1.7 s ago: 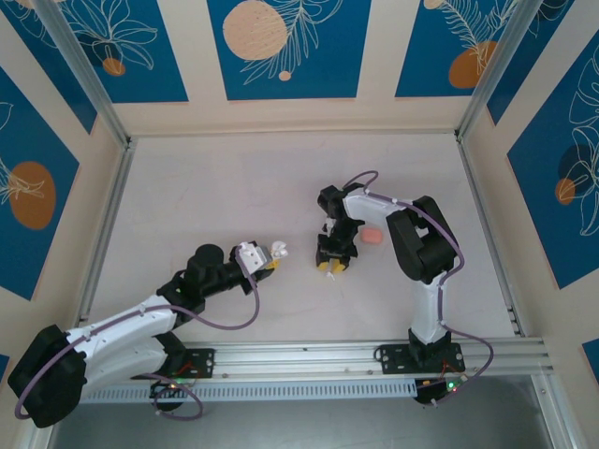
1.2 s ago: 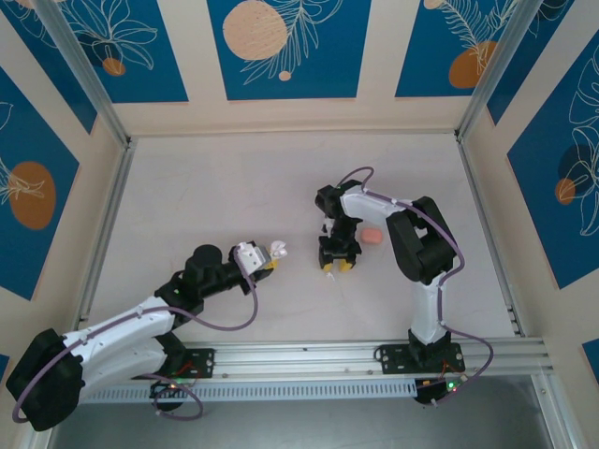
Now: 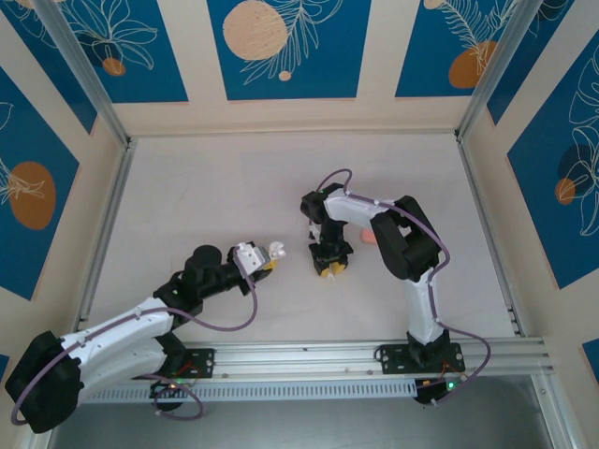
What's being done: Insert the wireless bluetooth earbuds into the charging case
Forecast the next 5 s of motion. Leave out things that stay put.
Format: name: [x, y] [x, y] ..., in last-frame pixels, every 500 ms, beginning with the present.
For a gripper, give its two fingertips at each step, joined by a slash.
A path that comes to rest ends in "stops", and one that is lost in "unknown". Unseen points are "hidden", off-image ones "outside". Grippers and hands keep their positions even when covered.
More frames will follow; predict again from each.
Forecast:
white round charging case: [276, 251] [280, 251] [285, 251] [288, 252] [290, 246] [288, 241] stops
white earbud: [331, 276] hidden hidden hidden hidden [293, 241] stops
robot's left gripper: [272, 256]/[274, 260] [271, 256]/[274, 261] [278, 259]/[280, 263] [284, 258]/[286, 261] [287, 252]/[289, 256] [287, 248]/[289, 252] [287, 246]/[290, 249] stops
robot's right gripper: [326, 276]/[335, 273] [328, 275]/[334, 274] [323, 260]/[328, 259] [309, 241]/[313, 241] [298, 238]/[302, 237] [295, 237]/[298, 236] [292, 238]/[296, 237] [292, 238]/[295, 236] [290, 242]/[295, 239] [291, 243]/[299, 237] [299, 239]/[307, 235]

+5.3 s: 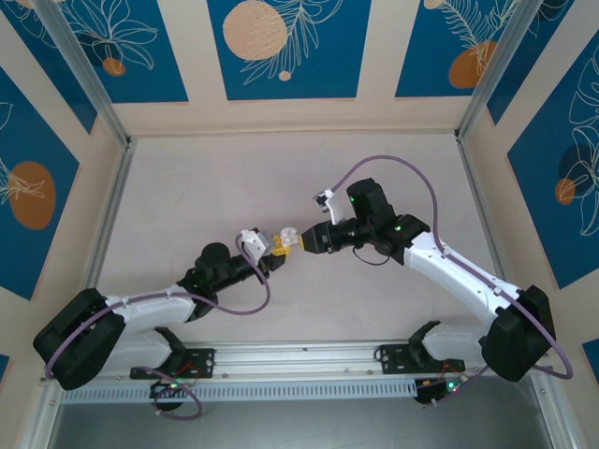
white round charging case: [289, 237] [289, 236] [288, 235] [288, 235] [288, 235] [289, 236] [294, 239] [303, 240] [313, 233] [324, 227] [337, 225]
robot's left gripper: [287, 243]/[290, 247] [287, 242]/[290, 246] [287, 242]/[289, 246] [286, 242]/[289, 246] [286, 242]/[289, 246] [286, 242]/[288, 246] [291, 246]/[294, 251] [297, 247]/[299, 252] [296, 242]/[298, 247] [314, 231]/[317, 233] [340, 226]/[344, 226]
robot's right gripper: [299, 242]/[306, 239] [297, 244]/[303, 242] [296, 243]/[301, 242] [299, 243]/[304, 241] [301, 240]/[306, 239] [301, 238]/[305, 236] [302, 226]/[310, 223] [295, 234]/[300, 232] [303, 228]/[306, 225] [342, 218]/[350, 221] [353, 227]/[360, 231]

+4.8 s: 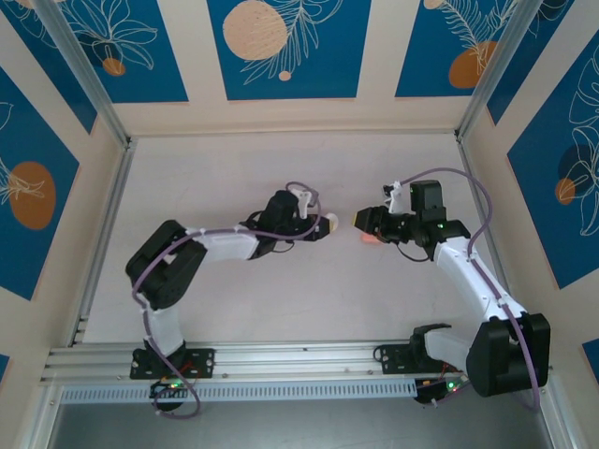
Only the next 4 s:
white round charging case: [330, 223] [346, 229] [347, 235] stops
robot's left gripper: [329, 227]/[332, 227] [347, 233]/[350, 233] [345, 239]/[354, 237] [320, 234]/[340, 233] [212, 204]/[249, 205] [157, 238]/[192, 233] [172, 218]/[206, 218] [171, 213]/[203, 212] [174, 213]/[207, 213]
robot's right gripper: [352, 221]/[359, 225] [356, 227]/[363, 231] [361, 229]/[368, 234] [364, 227]/[372, 232] [382, 206]/[409, 211] [388, 207]/[416, 209] stops

